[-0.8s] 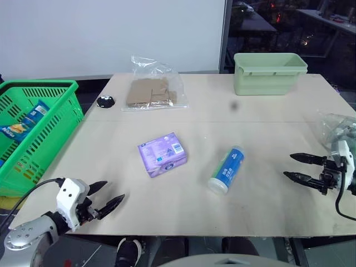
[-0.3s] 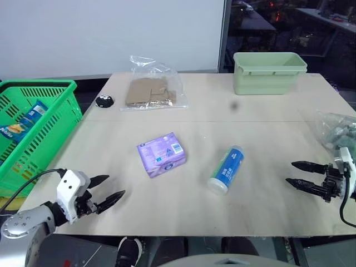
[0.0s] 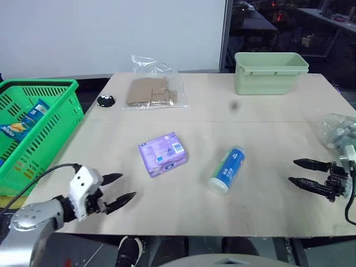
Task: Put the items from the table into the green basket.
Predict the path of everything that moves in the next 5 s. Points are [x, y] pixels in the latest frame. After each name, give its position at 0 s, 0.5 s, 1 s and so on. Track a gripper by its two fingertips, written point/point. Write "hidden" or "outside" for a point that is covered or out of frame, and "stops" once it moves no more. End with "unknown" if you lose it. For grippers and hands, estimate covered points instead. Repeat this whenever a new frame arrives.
blue cylindrical bottle with white cap: [227, 170] [220, 169] [206, 171] [192, 173] [183, 172] [186, 174] [185, 175] [184, 174] [184, 171] [174, 143] [145, 95]
purple tissue pack: [162, 155] [165, 153] [141, 164] [116, 176] [113, 177] [126, 173] [127, 173] [128, 171] [131, 169] [138, 161] [146, 153]
left gripper: [123, 175]/[137, 192] [190, 155]/[200, 175] [188, 158]/[205, 171] [187, 161]/[210, 167] [178, 158]/[203, 161] [177, 162]/[202, 165] [176, 164]/[200, 167] [175, 164]/[198, 166] [175, 161]/[196, 163] [163, 132]/[184, 132] [130, 84]/[152, 83]
right gripper: [293, 161]/[288, 178] [313, 174]/[304, 194] [321, 176]/[309, 196] [330, 179]/[313, 199] [326, 175]/[310, 195] [318, 172]/[304, 192] [303, 168]/[295, 194] [286, 165]/[284, 198] [278, 162]/[278, 196] [271, 146]/[271, 179] [254, 118]/[256, 149]

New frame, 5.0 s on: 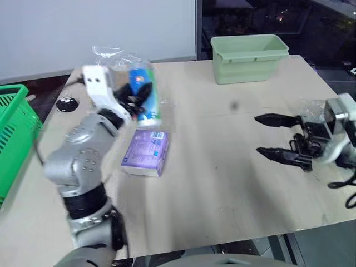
blue cylindrical bottle with white cap: [145, 95] [23, 95] hidden hidden hidden hidden hidden hidden hidden hidden hidden
purple tissue pack: [146, 153] [157, 147] [160, 146] [160, 145] [154, 147] [151, 151] [135, 129] [108, 92] [43, 92] [17, 121] [1, 140]
left gripper: [130, 84]/[152, 83] [10, 86]/[32, 84] outside outside [110, 110]/[132, 120] [125, 132]/[145, 140] [123, 126]/[137, 140] [102, 93]/[110, 118] [41, 82]/[56, 108] [19, 91]/[35, 116] [42, 113]/[76, 117]
right gripper: [254, 118]/[256, 149] [227, 87]/[223, 113] [219, 85]/[214, 112] [219, 87]/[215, 115] [238, 109]/[232, 134] [252, 125]/[245, 150] [250, 117]/[243, 143] [243, 101]/[238, 130] [234, 93]/[230, 124] [232, 93]/[227, 122] [243, 107]/[235, 129]

